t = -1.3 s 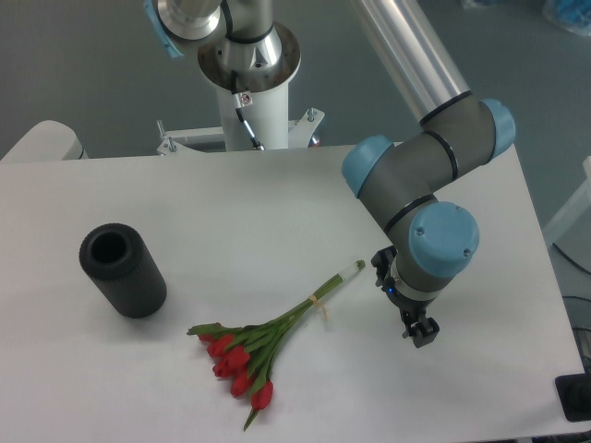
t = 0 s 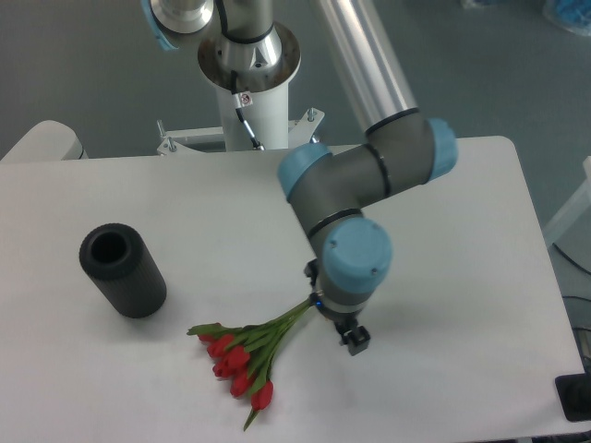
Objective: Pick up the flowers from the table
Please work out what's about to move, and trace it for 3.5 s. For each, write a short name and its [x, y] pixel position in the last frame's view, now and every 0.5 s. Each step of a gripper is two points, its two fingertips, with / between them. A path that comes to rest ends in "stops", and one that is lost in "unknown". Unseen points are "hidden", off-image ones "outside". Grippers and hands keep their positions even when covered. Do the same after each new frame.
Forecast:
bouquet of red tulips: [262, 342] [262, 342] [262, 342] [265, 345] [286, 350] [311, 352] [334, 353] [346, 354]
gripper: [343, 339]/[317, 293] [320, 337]/[295, 295] [307, 337]/[278, 299] [298, 334]/[284, 317] [315, 332]/[306, 322] [344, 335]/[335, 326] [371, 329]/[361, 320] [377, 335]/[367, 325]

